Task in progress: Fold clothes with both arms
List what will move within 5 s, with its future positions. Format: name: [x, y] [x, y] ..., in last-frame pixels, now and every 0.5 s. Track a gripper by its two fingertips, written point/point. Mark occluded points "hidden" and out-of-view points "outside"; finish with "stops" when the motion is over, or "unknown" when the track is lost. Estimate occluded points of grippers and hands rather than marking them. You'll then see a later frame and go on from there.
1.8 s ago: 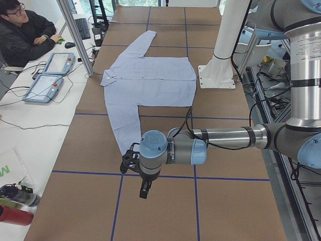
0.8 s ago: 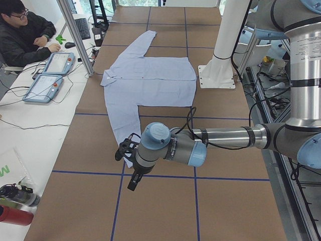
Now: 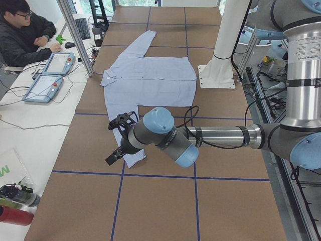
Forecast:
robot's right gripper: [156, 5]/[154, 0] [153, 18]/[153, 14] [152, 30]/[153, 27] [152, 34]/[154, 31] [153, 35]/[153, 32] [152, 34]/[153, 34] [150, 32]/[150, 32] [140, 33]/[140, 33] [133, 45]/[133, 45] [134, 66]/[134, 65] [135, 75]/[135, 75]

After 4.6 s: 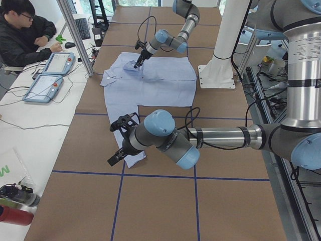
robot's left gripper: [111, 162]/[127, 150] [112, 162]/[127, 150] [112, 163]/[127, 151] [112, 165]/[128, 152] [111, 165]/[126, 152] [112, 158]/[127, 147] [119, 154]/[132, 142] [125, 164]/[135, 150] [130, 162]/[136, 147] [138, 163]/[143, 148] [140, 162]/[144, 149]
robot's right gripper: [135, 68]/[135, 68] [135, 76]/[135, 76] [136, 80]/[136, 79] [136, 82]/[137, 79] [133, 79]/[136, 71] [127, 59]/[130, 52] [133, 32]/[134, 27] [141, 14]/[140, 9] [147, 6]/[145, 2] stops

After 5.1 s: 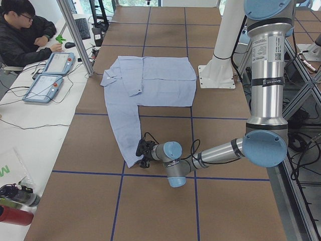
light blue long-sleeved shirt: [143, 93] [143, 93] [143, 93] [144, 90] [145, 88] [146, 86] [147, 83] stops
robot's left gripper: [139, 162]/[143, 149] [138, 160]/[140, 151] [143, 154]/[143, 154] [141, 143]/[141, 143] [133, 115]/[133, 115] [135, 82]/[135, 81] [143, 66]/[144, 65] [145, 64]/[145, 63] [148, 62]/[149, 62] [150, 63]/[153, 54] [154, 65]/[160, 56]
robot's right gripper: [148, 6]/[146, 2] [149, 6]/[147, 2] [149, 6]/[147, 2] [149, 6]/[147, 2] [149, 6]/[147, 2] [149, 6]/[147, 2] [149, 6]/[147, 2] [149, 6]/[147, 2] [149, 6]/[147, 2] [149, 6]/[148, 2] [152, 11]/[151, 7]

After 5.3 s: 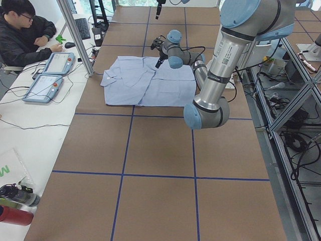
robot's left gripper: [157, 68]/[163, 59] [164, 84]/[169, 74] [176, 97]/[177, 86] [188, 106]/[187, 95] [189, 106]/[188, 99] [189, 108]/[189, 102] [190, 107]/[189, 102] [189, 106]/[189, 104] [189, 104]/[189, 104] stops
robot's right gripper: [157, 20]/[157, 16] [169, 36]/[171, 32] [174, 39]/[175, 35] [174, 40]/[175, 35] [174, 40]/[175, 35] [174, 40]/[175, 36] [174, 40]/[175, 35] [174, 40]/[176, 35] [175, 40]/[176, 36] [180, 44]/[182, 40] [184, 50]/[186, 47]

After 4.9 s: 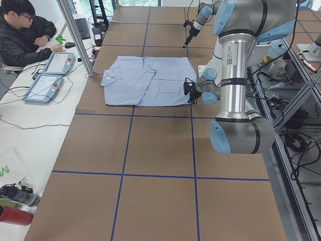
light blue long-sleeved shirt: [148, 82] [148, 82] [148, 82] [148, 82] [148, 82] [148, 82] [149, 80] [149, 75] [152, 77] [154, 78] [154, 78]
robot's left gripper: [189, 102]/[189, 102] [188, 103]/[188, 103] [188, 103]/[188, 102] [188, 102]/[188, 102] [188, 102]/[188, 102] [187, 101]/[187, 101] [188, 97]/[188, 97] [195, 76]/[195, 75] [197, 63]/[197, 63] [172, 72]/[172, 71] [155, 79]/[155, 79]
robot's right gripper: [183, 48]/[186, 45] [185, 56]/[186, 53] [185, 58]/[187, 55] [185, 59]/[186, 56] [185, 60]/[186, 57] [185, 61]/[186, 60] [184, 58]/[184, 58] [185, 41]/[185, 41] [187, 27]/[187, 27] [173, 32]/[173, 32] [158, 36]/[158, 36]

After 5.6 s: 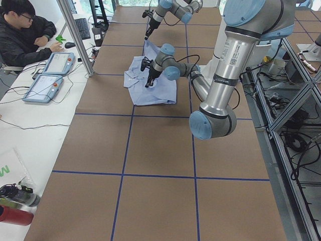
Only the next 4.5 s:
light blue long-sleeved shirt: [152, 78] [151, 78] [150, 77] [148, 77] [147, 77] [147, 78] [146, 79] stops
robot's left gripper: [147, 87]/[147, 87] [139, 93]/[139, 93] [138, 94]/[138, 93] [135, 93]/[135, 92] [132, 91]/[132, 91] [132, 94]/[132, 94] [130, 100]/[134, 94] [134, 100]/[140, 91] [158, 102]/[161, 92] [166, 103]/[168, 94]
robot's right gripper: [146, 40]/[146, 40] [139, 43]/[139, 43] [137, 44]/[138, 44] [133, 44]/[133, 43] [130, 40]/[130, 40] [129, 46]/[129, 46] [131, 50]/[132, 49] [130, 44]/[133, 41] [131, 39]/[134, 35] [131, 38]/[134, 35]

